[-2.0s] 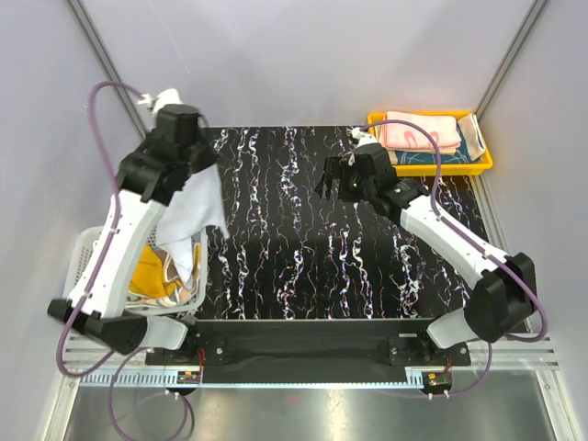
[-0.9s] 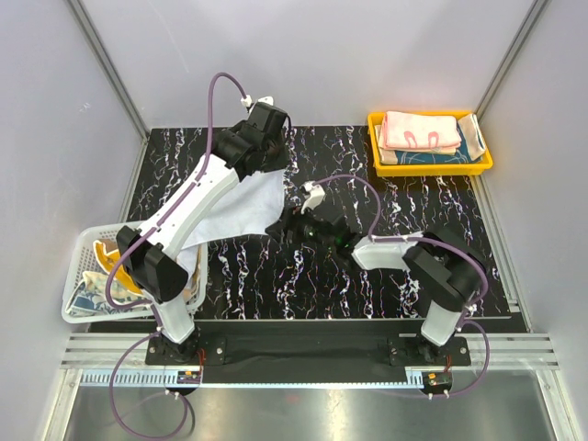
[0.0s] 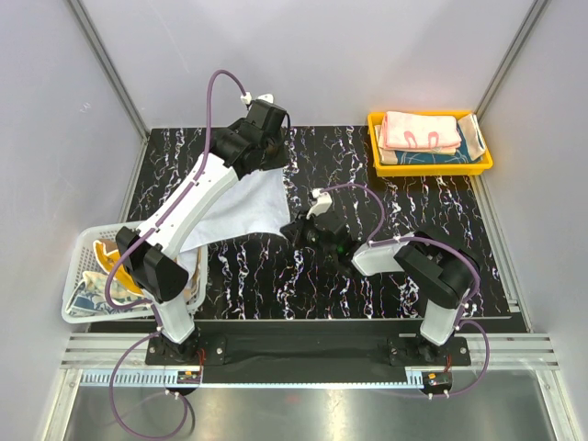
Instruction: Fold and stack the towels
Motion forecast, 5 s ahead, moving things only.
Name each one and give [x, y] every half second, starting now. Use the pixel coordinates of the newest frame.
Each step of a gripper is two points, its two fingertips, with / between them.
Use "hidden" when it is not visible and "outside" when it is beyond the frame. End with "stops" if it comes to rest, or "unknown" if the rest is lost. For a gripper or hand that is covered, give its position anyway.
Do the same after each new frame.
white towel: [233, 209] [276, 188] [296, 179] [303, 197] [295, 218] [292, 210] [289, 208] [287, 217] [285, 223] [284, 226] [282, 229]
robot's left gripper: [284, 161]/[284, 161] [268, 138]/[268, 138] [248, 113]/[248, 113] [259, 141]/[260, 141] [255, 147]/[255, 147] [264, 135]/[265, 134] [263, 141]/[263, 141] [253, 185]/[253, 185] [247, 207]/[247, 207] [246, 222]/[246, 222] [244, 223]/[245, 223]
robot's right gripper: [282, 229]/[282, 229] [313, 165]/[313, 165] [347, 142]/[347, 142] [368, 159]/[368, 159] [361, 162]/[361, 162] [340, 144]/[340, 144] [332, 153]/[332, 153] [322, 198]/[322, 198] [320, 220]/[320, 220] [319, 238]/[319, 238] [318, 235]/[318, 235]

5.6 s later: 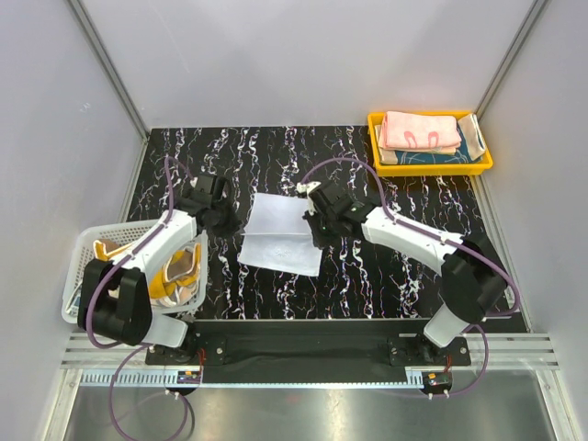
white towel: [281, 232] [280, 234] [279, 236] [281, 237] [284, 237] [293, 236] [301, 235] [305, 234] stops
robot's left gripper: [242, 231]/[242, 231] [240, 247]/[241, 246] [232, 252]/[242, 248] [242, 214]/[254, 210] [249, 221]/[260, 218] [262, 230]/[272, 225] [258, 205]/[268, 200] [257, 211]/[267, 208] [255, 213]/[265, 210] [257, 208]/[268, 205] [257, 205]/[268, 203]
robot's right gripper: [316, 244]/[316, 244] [315, 260]/[316, 259] [316, 269]/[322, 266] [318, 227]/[327, 226] [321, 216]/[330, 216] [330, 203]/[338, 203] [333, 201]/[342, 200] [330, 196]/[340, 195] [328, 188]/[337, 188] [334, 194]/[345, 194] [334, 192]/[344, 192]

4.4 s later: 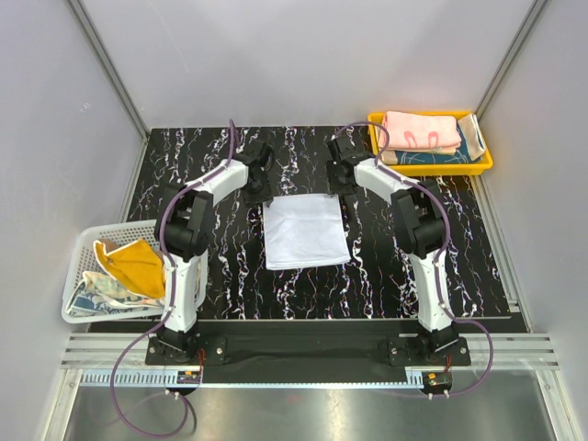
white towel: [305, 232] [304, 231] [304, 230] [304, 228] [304, 228] [305, 227] [305, 223] [304, 219] [305, 220] [306, 230] [306, 231]
robot's left gripper: [257, 208]/[267, 205] [257, 205]/[268, 203] [257, 205]/[269, 202] [259, 201]/[271, 197] [264, 197]/[272, 194] [266, 197]/[270, 195] [268, 196]/[268, 196] [267, 189]/[267, 189] [264, 196]/[264, 196] [268, 214]/[268, 214] [265, 225]/[267, 225]
robot's right gripper: [332, 194]/[343, 194] [334, 190]/[344, 190] [334, 197]/[342, 197] [337, 196]/[339, 196] [335, 196]/[338, 196] [335, 194]/[340, 194] [337, 193]/[337, 193] [338, 188]/[338, 188] [343, 194]/[343, 194] [348, 214]/[348, 214] [347, 227]/[348, 228]

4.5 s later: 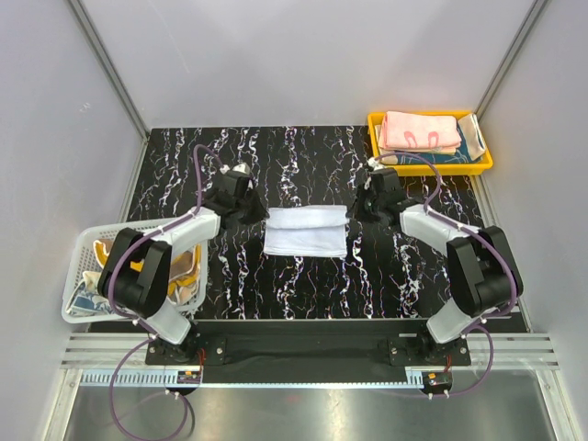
robot's left gripper: [268, 215]/[268, 215] [264, 226]/[268, 225] [256, 220]/[270, 215] [263, 230]/[269, 228] [265, 234]/[266, 233] [265, 236]/[265, 236] [265, 237]/[265, 237] [263, 238]/[266, 237] [260, 241]/[267, 239] [263, 243]/[270, 241] [264, 246]/[270, 244]
robot's right gripper: [348, 215]/[348, 215] [347, 228]/[348, 228] [344, 223]/[355, 226] [347, 232]/[351, 233] [345, 230]/[355, 233] [343, 227]/[346, 228] [346, 236]/[346, 236] [344, 240]/[349, 242] [343, 237]/[351, 240] [339, 240]/[347, 244] [340, 242]/[343, 244]

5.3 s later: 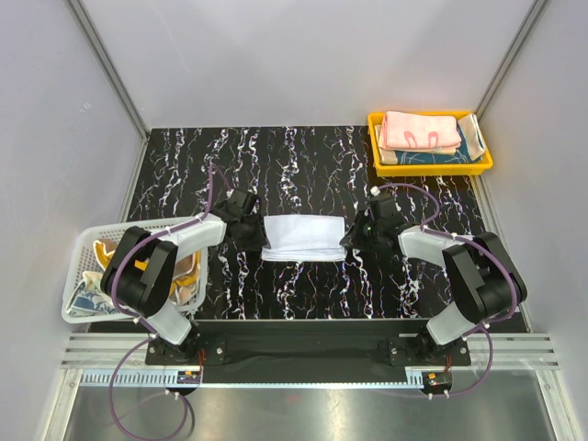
robot's left gripper: [262, 248]/[270, 246] [264, 248]/[267, 247] [265, 244]/[266, 244] [264, 242]/[267, 241] [263, 243]/[269, 241] [266, 244]/[266, 244] [265, 234]/[265, 234] [262, 243]/[262, 243] [259, 253]/[264, 252] [258, 230]/[267, 228] [275, 251]/[283, 250]
robot's right gripper: [341, 243]/[342, 243] [341, 243]/[341, 243] [341, 242]/[341, 242] [341, 242]/[341, 242] [341, 242]/[341, 242] [341, 242]/[341, 242] [342, 235]/[342, 235] [344, 246]/[344, 246] [341, 256]/[345, 258] [340, 239]/[354, 243] [333, 243]/[345, 246]

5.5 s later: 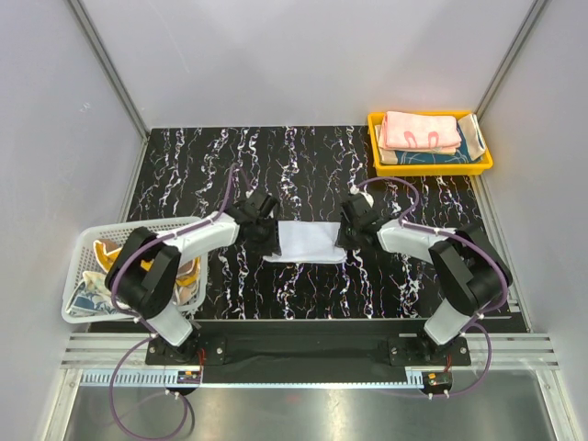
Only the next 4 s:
white towel: [306, 243] [330, 208] [360, 160] [376, 136] [387, 120] [402, 115] [414, 123] [417, 128] [417, 128]
robot's left gripper: [272, 254]/[281, 252] [246, 200]/[256, 198] [237, 215]/[247, 214] [235, 217]/[245, 216] [233, 217]/[243, 216] [235, 218]/[244, 218] [237, 220]/[246, 220] [237, 220]/[247, 220] [196, 221]/[218, 212]
robot's right gripper: [338, 244]/[338, 244] [349, 195]/[349, 195] [389, 139]/[389, 139] [398, 113]/[398, 113] [409, 104]/[409, 104] [423, 96]/[423, 96] [440, 123]/[467, 122] [425, 118]/[452, 121] [360, 140]/[388, 145]

